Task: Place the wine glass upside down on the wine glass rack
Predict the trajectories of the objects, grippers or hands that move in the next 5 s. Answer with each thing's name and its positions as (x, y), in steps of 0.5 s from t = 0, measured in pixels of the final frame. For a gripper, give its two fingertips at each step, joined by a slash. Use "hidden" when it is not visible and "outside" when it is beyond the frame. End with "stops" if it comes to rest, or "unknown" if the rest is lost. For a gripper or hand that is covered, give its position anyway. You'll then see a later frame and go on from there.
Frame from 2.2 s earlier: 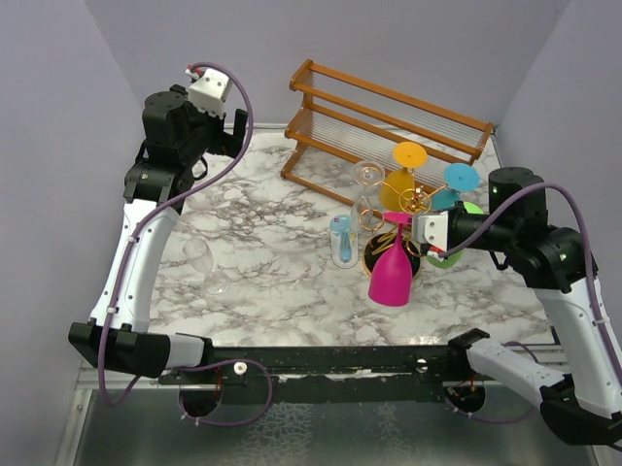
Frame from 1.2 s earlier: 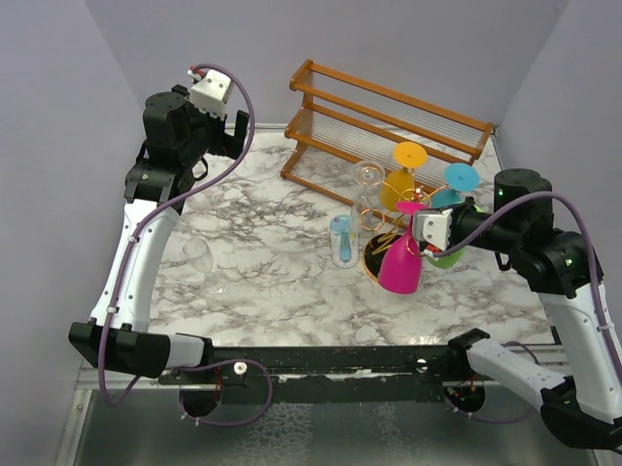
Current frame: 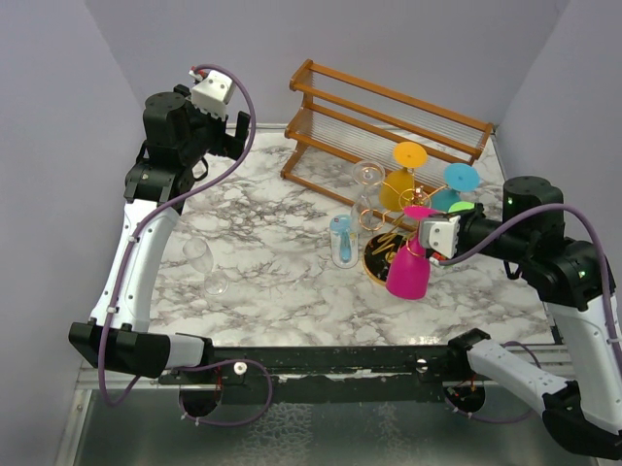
clear wine glass: (204, 264) (204, 264) (204, 264) (204, 264) (204, 264) (204, 264) (204, 264) (204, 264) (206, 264) (209, 263) (207, 250)
robot's left gripper: (208, 114)/(247, 131) (209, 114)/(248, 131) (209, 114)/(248, 132) (209, 114)/(248, 132) (210, 116)/(248, 134) (203, 151)/(235, 176) (183, 203)/(209, 226) (184, 230)/(197, 241) (190, 235)/(199, 243) (196, 244)/(198, 246) (195, 230)/(197, 232)
robot's right gripper: (429, 218)/(429, 215) (432, 227)/(432, 224) (433, 239)/(433, 235) (432, 249)/(433, 239) (430, 260)/(435, 232) (432, 265)/(442, 222) (410, 222)/(425, 178) (392, 204)/(406, 163) (390, 211)/(402, 170) (389, 214)/(400, 172) (398, 204)/(417, 162)

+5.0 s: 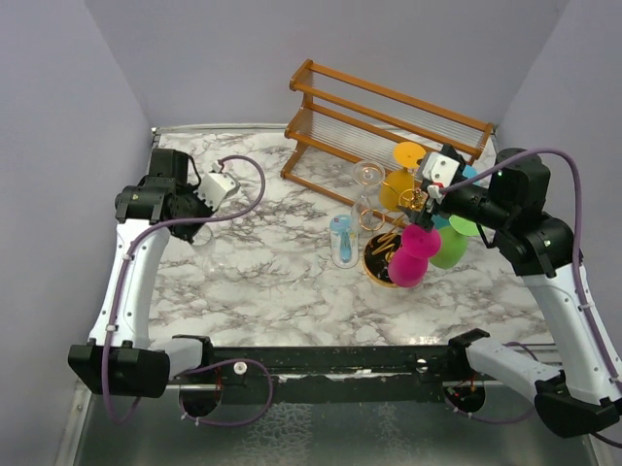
clear wine glass: (207, 249) (204, 200) (218, 146) (277, 112) (299, 119) (303, 121) (307, 124) (317, 138) (336, 184) (347, 238) (344, 248)
robot's left gripper: (195, 230)/(197, 231) (195, 193)/(197, 195) (206, 134)/(208, 136) (241, 100)/(243, 102) (259, 108)/(261, 109) (262, 111)/(264, 112) (265, 114)/(266, 116) (255, 117)/(268, 128) (220, 110)/(254, 132) stops
robot's right gripper: (398, 204)/(418, 162) (402, 197)/(428, 156) (397, 164)/(428, 125) (368, 145)/(391, 113) (354, 138)/(370, 123) (355, 130)/(363, 124) (356, 128)/(359, 126) (369, 123)/(371, 122) (377, 145)/(378, 142) (370, 187)/(370, 184) (358, 202)/(358, 199)

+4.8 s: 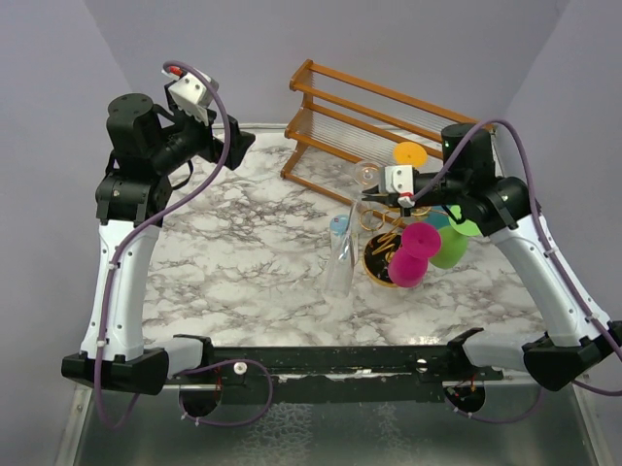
clear wine glass: (344, 249) (345, 245) (352, 232) (358, 232) (363, 237) (367, 243) (363, 251) (363, 258) (367, 255) (365, 243) (364, 238)
robot's right gripper: (362, 197)/(361, 195) (360, 199)/(360, 196) (371, 190)/(371, 187) (382, 186)/(383, 183) (392, 191)/(392, 189) (390, 202)/(390, 199) (382, 209)/(382, 207) (378, 215)/(378, 210) (378, 222)/(377, 216) (378, 225)/(377, 214) (377, 229)/(377, 217)

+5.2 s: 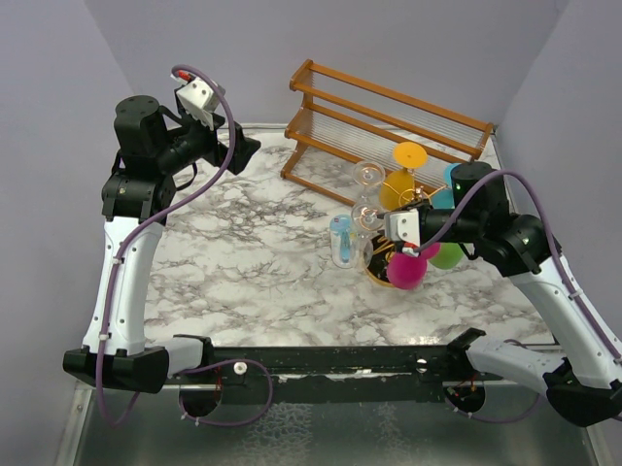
robot's left gripper: (226, 119)/(259, 141) (227, 120)/(260, 143) (221, 122)/(255, 145) (199, 121)/(239, 141) (179, 130)/(222, 138) (162, 123)/(209, 131) (160, 137)/(207, 145) (158, 147)/(205, 155) (164, 152)/(209, 161) stops
robot's right gripper: (378, 230)/(377, 217) (376, 234)/(375, 219) (405, 178)/(412, 164) (440, 148)/(483, 133) (465, 135)/(513, 137) (474, 130)/(528, 125) (466, 154)/(518, 143) (471, 162)/(522, 151) (472, 162)/(523, 152) (468, 167)/(518, 155) (466, 169)/(516, 156)

